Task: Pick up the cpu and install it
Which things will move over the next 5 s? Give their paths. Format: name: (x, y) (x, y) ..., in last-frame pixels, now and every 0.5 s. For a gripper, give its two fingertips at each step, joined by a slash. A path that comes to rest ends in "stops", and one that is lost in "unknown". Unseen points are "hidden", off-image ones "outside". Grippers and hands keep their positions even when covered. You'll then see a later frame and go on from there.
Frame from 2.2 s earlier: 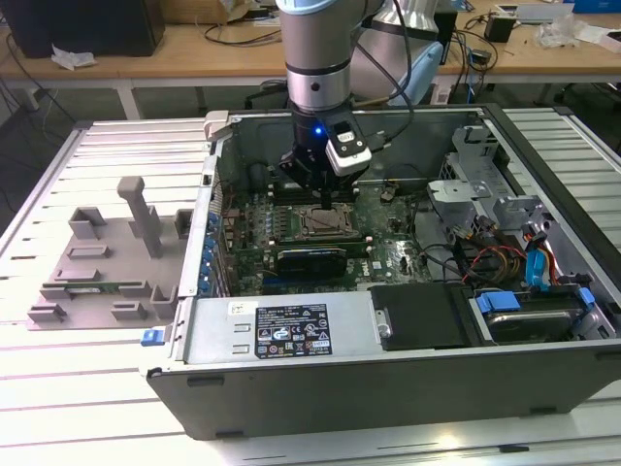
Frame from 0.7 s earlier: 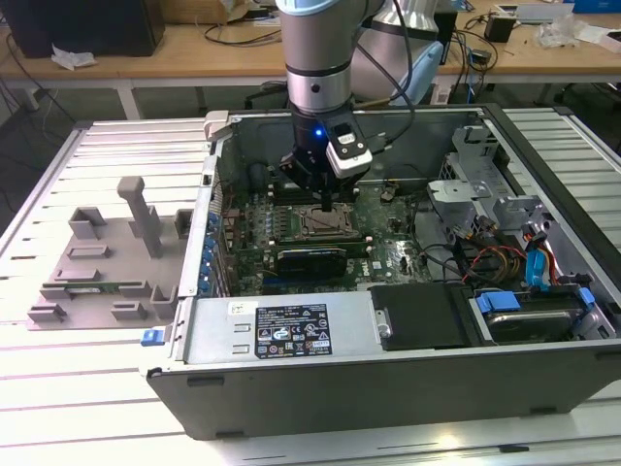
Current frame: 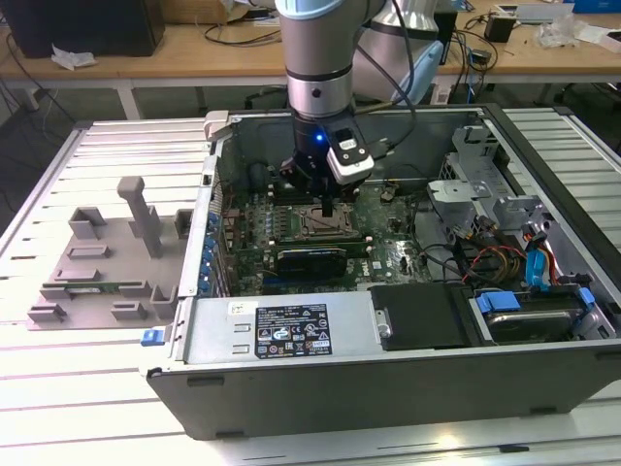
thin metal CPU socket lever: (331, 224) (329, 227) (328, 229) (326, 230) (326, 231) (326, 231) (326, 231) stops
gripper: (329, 214)/(328, 214) (329, 218)/(329, 218) (328, 224)/(328, 224) (324, 226)/(324, 226) (324, 226)/(323, 226) (321, 225)/(321, 225) (319, 225)/(319, 225) (319, 227)/(318, 227) (318, 230)/(318, 230) (318, 232)/(318, 232) (314, 234)/(313, 234)

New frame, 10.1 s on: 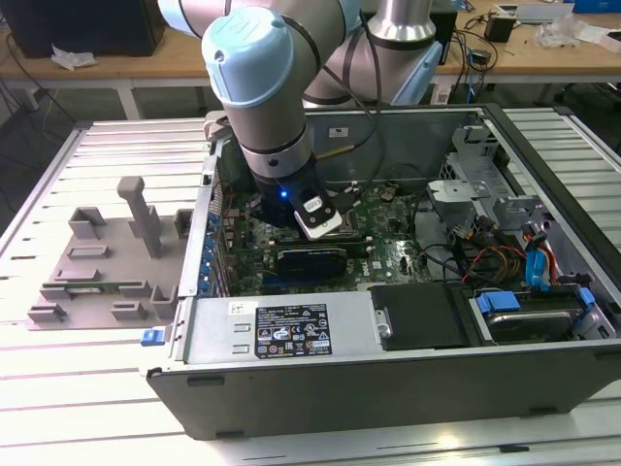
gripper: (306, 235)/(305, 235) (306, 237)/(306, 237) (306, 235)/(305, 235) (304, 235)/(303, 235) (302, 234)/(301, 235) (301, 235)/(300, 235) (301, 232)/(300, 232) (301, 223)/(300, 223) (301, 218)/(301, 218) (316, 221)/(316, 221) (324, 216)/(323, 216)

